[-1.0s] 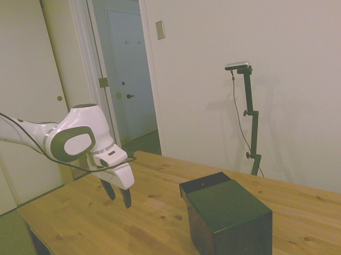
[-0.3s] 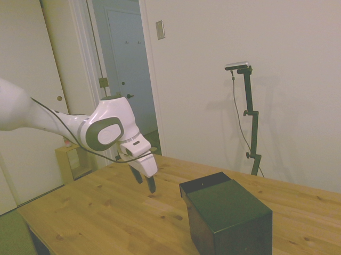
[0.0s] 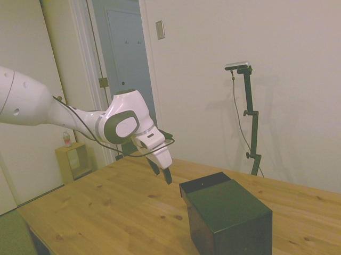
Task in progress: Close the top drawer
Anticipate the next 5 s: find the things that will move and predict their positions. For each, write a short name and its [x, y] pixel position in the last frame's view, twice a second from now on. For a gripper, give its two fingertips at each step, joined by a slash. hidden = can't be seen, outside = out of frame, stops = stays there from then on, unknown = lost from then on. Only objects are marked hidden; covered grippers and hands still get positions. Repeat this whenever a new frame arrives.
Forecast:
black top drawer: [214, 199] [214, 199] [214, 199] [214, 199] [214, 199] [214, 199] [214, 199] [215, 200] [217, 204] [219, 206] [220, 208]
gripper: [168, 181]/[158, 172] [183, 179]/[172, 170] [191, 177]/[180, 168] [194, 177]/[183, 168] [194, 176]/[187, 170] [193, 175]/[191, 173] [195, 177]/[195, 177] [201, 181]/[201, 181] [201, 186]/[201, 186] [197, 193]/[197, 193] [191, 195]/[191, 195]

